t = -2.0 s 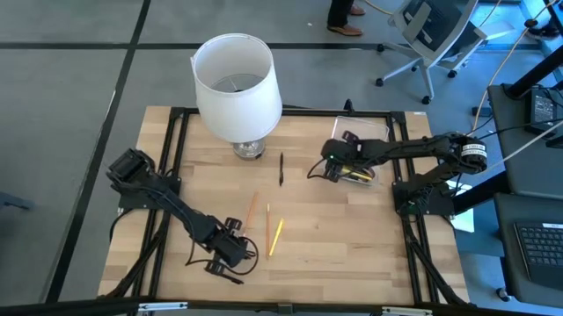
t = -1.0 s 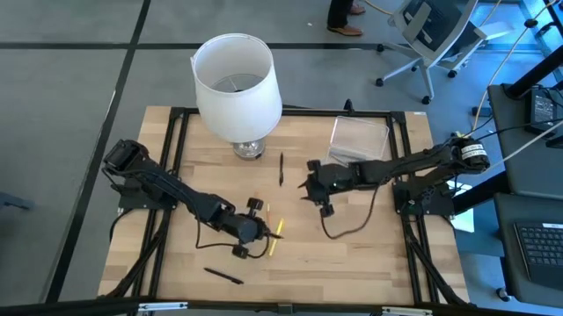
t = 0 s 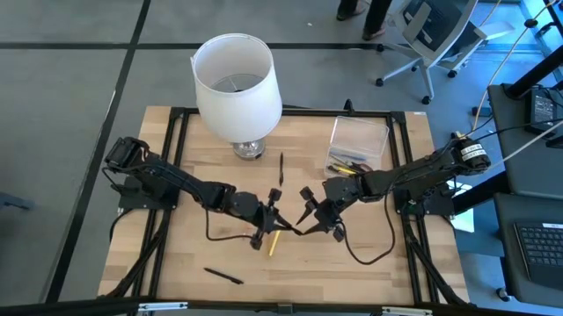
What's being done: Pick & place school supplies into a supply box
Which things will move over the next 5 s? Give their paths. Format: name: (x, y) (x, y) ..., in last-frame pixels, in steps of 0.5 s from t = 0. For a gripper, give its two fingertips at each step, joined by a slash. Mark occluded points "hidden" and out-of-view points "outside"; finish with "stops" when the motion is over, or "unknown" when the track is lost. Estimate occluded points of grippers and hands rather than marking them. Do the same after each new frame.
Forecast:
black pen: (294, 229) (295, 225) (296, 222) (307, 205) (318, 188) hidden hidden hidden hidden (349, 167) (349, 167)
robot's left gripper: (291, 227)/(290, 228) (292, 221)/(292, 222) (296, 219)/(296, 220) (296, 217)/(295, 221) (279, 210)/(279, 215) (270, 213)/(270, 217) (251, 227)/(251, 231) (245, 238)/(244, 243) (239, 247)/(237, 255) (234, 274)/(232, 282) (232, 269)/(230, 274)
robot's right gripper: (303, 234)/(297, 225) (298, 232)/(292, 223) (296, 230)/(293, 224) (294, 225)/(293, 223) (303, 197)/(302, 195) (338, 167)/(339, 165) (345, 165)/(346, 162) (346, 167)/(347, 165) stops

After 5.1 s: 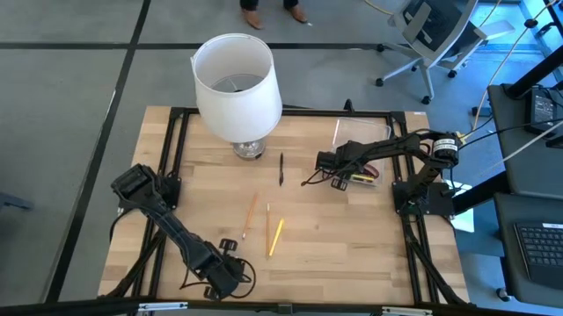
black pen: hidden hidden hidden hidden (267, 237) (287, 224) (297, 218) (300, 215) stops
robot's left gripper: (233, 268)/(232, 272) (236, 267)/(235, 269) (239, 262)/(239, 263) (248, 255)/(248, 256) (266, 242)/(266, 243) (289, 219)/(289, 220) (301, 212)/(300, 214) (303, 212)/(302, 213) (305, 214)/(304, 215) (306, 213)/(305, 215) (306, 209)/(304, 212)
robot's right gripper: (345, 169)/(347, 163) (347, 169)/(350, 163) (348, 170)/(350, 163) (347, 168)/(349, 162) (327, 173)/(328, 166) (312, 196)/(310, 188) (309, 216)/(305, 208) (309, 227)/(304, 219) (308, 228)/(303, 220) (307, 227)/(303, 220) (304, 220)/(303, 217)

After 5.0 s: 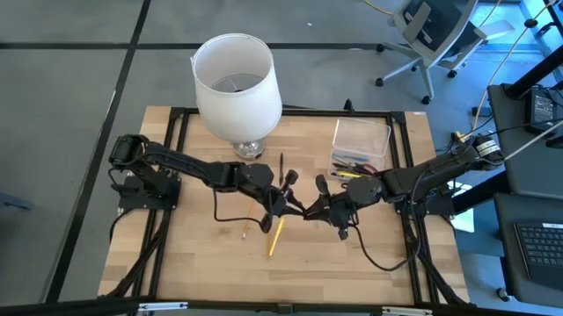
black pen: (302, 212) (317, 194) hidden hidden hidden hidden hidden hidden hidden hidden hidden
orange pencil: (267, 232) (267, 232) (267, 232) (267, 232) (267, 232) (267, 232) (267, 236) (267, 245) (267, 253) stops
robot's left gripper: (306, 209)/(304, 212) (289, 195)/(288, 200) (270, 199)/(271, 204) (263, 209)/(265, 214) (253, 208)/(256, 212) (248, 220)/(252, 224) (246, 223)/(249, 226) (246, 226)/(247, 228) (246, 223)/(247, 227) (243, 210)/(245, 218) (239, 219)/(241, 225)
robot's right gripper: (304, 220)/(303, 217) (310, 198)/(310, 195) (333, 168)/(333, 166) (345, 164)/(345, 162) (346, 164)/(347, 161) (345, 165)/(346, 161) (345, 166)/(346, 163) (345, 166)/(346, 162) (345, 166)/(346, 162) (345, 166)/(346, 163) (337, 162)/(339, 159)

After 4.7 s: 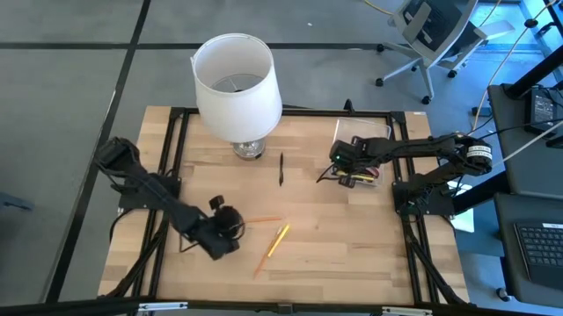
orange pencil with eraser: (259, 220) (259, 220) (260, 220) (261, 220) (261, 219) (261, 217) (263, 216) (274, 215) (293, 202) (296, 191) (300, 181)
robot's left gripper: (241, 217)/(244, 223) (237, 216)/(238, 221) (235, 215)/(235, 220) (239, 218)/(239, 223) (239, 220)/(240, 224) (240, 219)/(241, 220) (243, 221)/(243, 221) (256, 218)/(256, 219) (275, 205)/(275, 205) (283, 185)/(283, 186) (285, 185)/(285, 186)
robot's right gripper: (346, 166)/(347, 163) (327, 166)/(328, 163) (316, 171)/(316, 167) (315, 170)/(316, 167) (315, 170)/(315, 167) (308, 173)/(309, 170) (302, 181)/(302, 177) (296, 188)/(296, 184) (299, 187)/(298, 183) (300, 185)/(300, 181) (301, 190)/(300, 182)

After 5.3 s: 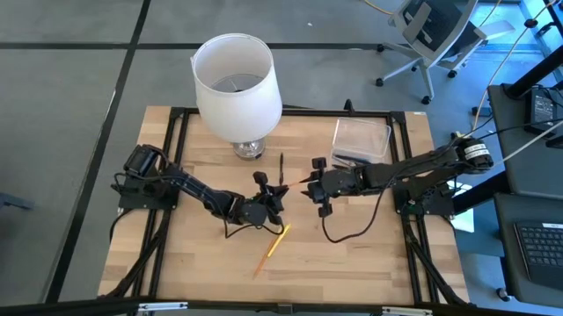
orange pencil with eraser: (303, 182) (304, 183) (304, 185) (308, 180) (327, 170) (346, 163) (349, 162) (351, 162) stops
robot's left gripper: (288, 186)/(288, 187) (289, 188)/(289, 189) (289, 189)/(290, 189) (289, 187)/(290, 191) (278, 191)/(280, 198) stops
robot's right gripper: (301, 191)/(300, 182) (304, 187)/(304, 179) (306, 186)/(305, 181) (307, 183)/(307, 181) (335, 168)/(335, 167) (346, 166)/(347, 165) (352, 165)/(353, 163) (352, 167)/(352, 165) (353, 167)/(354, 165) (352, 170)/(353, 168) (361, 168)/(362, 166)

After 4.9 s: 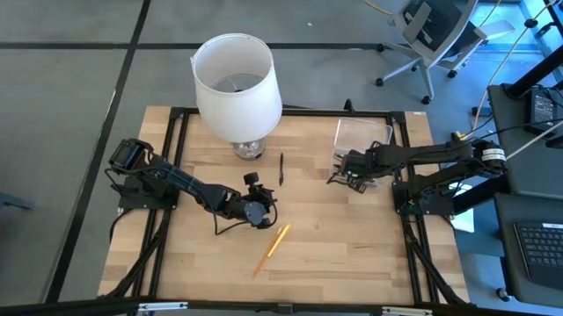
robot's left gripper: (274, 191)/(276, 198) (274, 191)/(276, 199) (274, 191)/(276, 199) (274, 192)/(276, 200) (274, 218)/(274, 225) (276, 223)/(276, 230) (278, 222)/(279, 228) (280, 224)/(282, 231) (279, 224)/(282, 231) (276, 229)/(279, 235) (272, 230)/(273, 233)
robot's right gripper: (362, 168)/(363, 166) (359, 167)/(361, 165) (358, 167)/(359, 165) (356, 167)/(357, 165) (355, 168)/(358, 163) (350, 167)/(353, 162) (346, 164)/(350, 159) (341, 161)/(345, 156) stops

